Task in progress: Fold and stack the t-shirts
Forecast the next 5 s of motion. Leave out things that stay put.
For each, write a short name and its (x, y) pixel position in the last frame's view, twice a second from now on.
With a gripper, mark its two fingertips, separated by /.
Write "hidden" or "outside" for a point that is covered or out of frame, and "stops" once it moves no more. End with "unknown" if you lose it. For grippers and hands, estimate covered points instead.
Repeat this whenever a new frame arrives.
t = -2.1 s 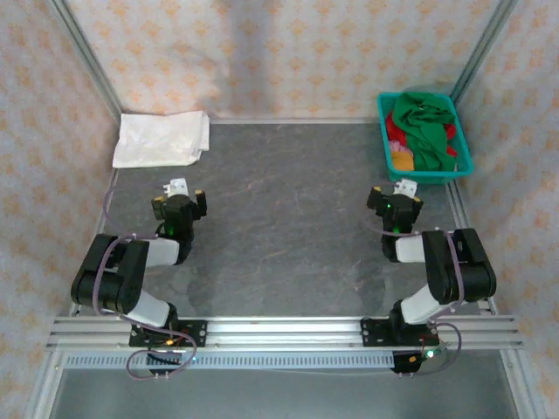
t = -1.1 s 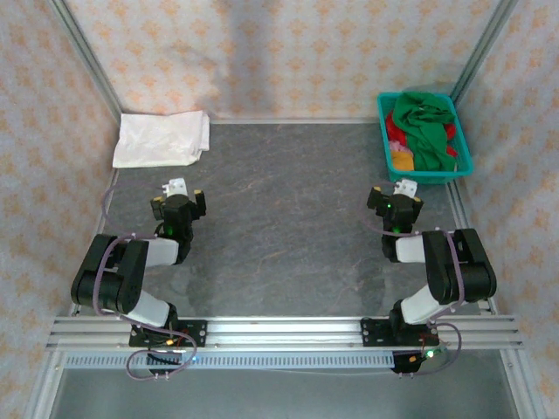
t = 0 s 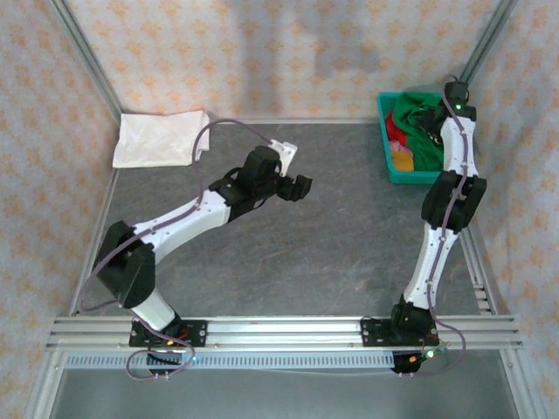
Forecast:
green t-shirt: (425, 130) (426, 124) (430, 115) (322, 166) (297, 203) (297, 203) (296, 205) (295, 206) (290, 203) (275, 203) (273, 199)
robot's left gripper: (284, 167)/(308, 179) (273, 169)/(298, 180) (250, 173)/(277, 183) (230, 180)/(258, 187) (222, 196)/(250, 202) (225, 195)/(253, 200) (227, 188)/(254, 193) (249, 205)/(270, 214) (247, 209)/(247, 209) (229, 192)/(229, 192) (212, 190)/(212, 190)
robot's right gripper: (423, 128)/(441, 141) (429, 127)/(430, 127) (429, 76)/(430, 76) (343, 130)/(343, 130) (313, 194)/(318, 194) (310, 187)/(323, 189) (301, 190)/(307, 191) (310, 194)/(324, 195) (307, 222)/(310, 221) (300, 219)/(304, 219) (308, 195)/(308, 195)

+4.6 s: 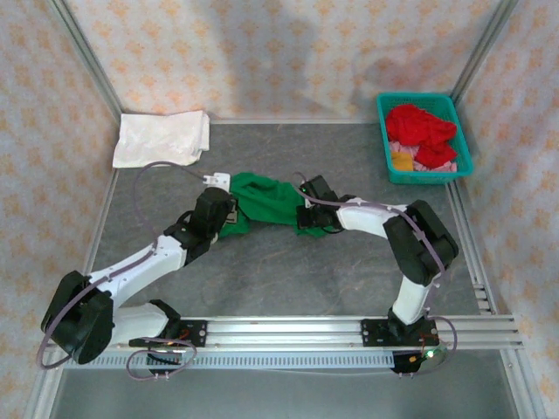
green t-shirt: (272, 203) (273, 198) (274, 195) (281, 203) (287, 215) (287, 227) (287, 227) (284, 221) stops
robot's left gripper: (226, 194)/(226, 194) (210, 189)/(210, 189) (202, 164)/(202, 164) (217, 112)/(217, 112) (211, 161)/(235, 165) (250, 207)/(270, 220) (248, 203)/(248, 203) (213, 152)/(213, 152) (203, 167)/(203, 167) (202, 167)/(202, 167) (199, 164)/(199, 164)
robot's right gripper: (303, 217)/(303, 217) (311, 189)/(311, 189) (337, 168)/(337, 168) (354, 117)/(354, 117) (334, 160)/(353, 160) (342, 175)/(360, 178) (343, 173)/(361, 177) (356, 173)/(373, 178) (355, 186)/(367, 191) (359, 186)/(359, 186) (365, 175)/(365, 175)

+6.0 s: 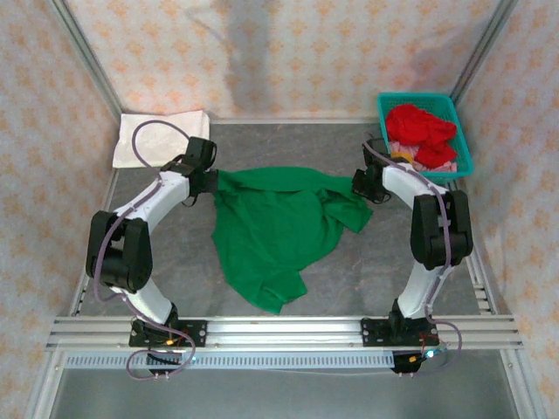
green t-shirt: (281, 227) (281, 227) (280, 226) (278, 225) (278, 224) (278, 224) (278, 213) (277, 201) (270, 191) (265, 181) (274, 186)
robot's left gripper: (202, 181)/(202, 181) (203, 181)/(203, 181) (197, 168)/(197, 168) (200, 166)/(200, 166) (201, 167)/(201, 167) (201, 168)/(201, 168) (203, 157)/(203, 157) (201, 138)/(201, 138) (169, 143)/(169, 143) (202, 63)/(221, 64) (177, 162)/(199, 159)
robot's right gripper: (358, 191)/(364, 194) (358, 191)/(358, 191) (367, 164)/(367, 164) (342, 188)/(354, 192) (338, 183)/(350, 188) (340, 180)/(342, 181) (349, 161)/(349, 161) (363, 145)/(363, 145) (388, 149)/(388, 149) (357, 99)/(368, 108) (334, 158)/(348, 163)

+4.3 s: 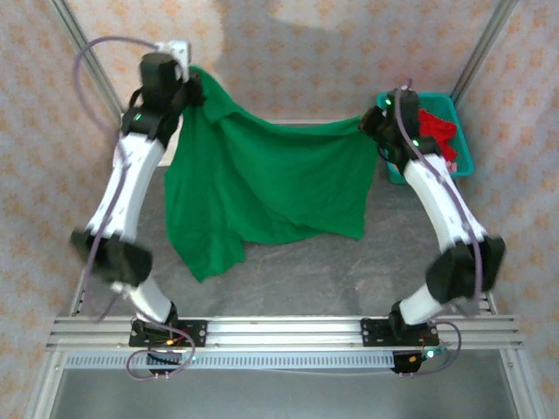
green t-shirt: (261, 179) (270, 184) (278, 189) (278, 189) (278, 189) (278, 189) (279, 190) (280, 193) (281, 196) stops
robot's left gripper: (186, 76)/(190, 76) (190, 131)/(212, 131) (178, 230)/(198, 224) (179, 260)/(194, 252) (191, 252)/(191, 252) (188, 235)/(188, 235) (186, 231)/(186, 231) (183, 228)/(183, 228) (175, 225)/(175, 225) (176, 235)/(176, 235) (177, 237)/(177, 237)
robot's right gripper: (368, 117)/(371, 119) (348, 113)/(362, 121) (338, 198)/(352, 201) (333, 191)/(347, 194) (341, 194)/(356, 199) (349, 242)/(363, 250) (348, 252)/(362, 260) (348, 254)/(348, 254) (354, 239)/(359, 243) (355, 246)/(365, 253) (342, 274)/(356, 280)

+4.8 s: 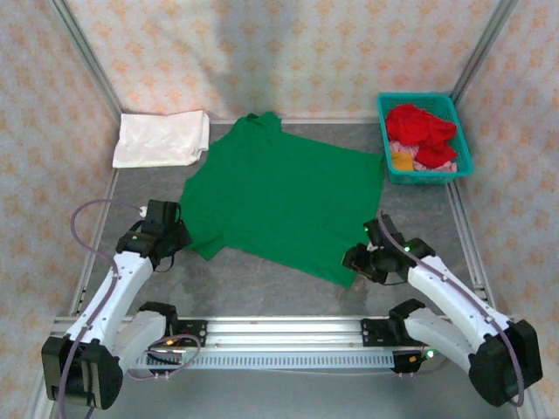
robot's left gripper: (177, 237)/(177, 237) (176, 237)/(176, 237) (177, 238)/(177, 238) (173, 237)/(173, 237) (168, 245)/(168, 245) (182, 208)/(182, 208) (194, 177)/(194, 177) (179, 217)/(179, 217) (187, 251)/(187, 251) (179, 250)/(179, 250) (182, 224)/(182, 224)
robot's right gripper: (347, 263)/(359, 270) (339, 273)/(352, 280) (338, 280)/(353, 286) (346, 273)/(346, 273) (359, 270)/(359, 270) (366, 252)/(366, 252) (370, 239)/(370, 239) (377, 244)/(377, 244) (389, 253)/(389, 253) (377, 284)/(377, 284) (377, 266)/(377, 266)

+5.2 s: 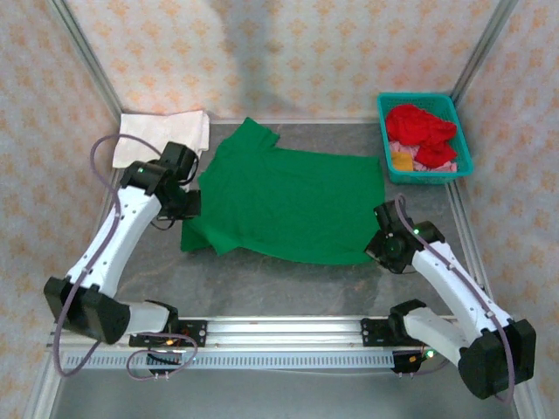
robot's left gripper: (187, 213)/(187, 213) (200, 194)/(200, 194) (207, 180)/(207, 180) (208, 155)/(220, 157) (193, 188)/(208, 188) (216, 194)/(229, 193) (224, 204)/(238, 201) (232, 205)/(234, 205) (231, 198)/(234, 198) (234, 196)/(234, 196) (251, 177)/(251, 177)
robot's right gripper: (379, 257)/(379, 257) (383, 244)/(383, 244) (384, 241)/(384, 241) (381, 214)/(390, 220) (357, 225)/(366, 229) (347, 221)/(354, 225) (344, 217)/(352, 221) stops

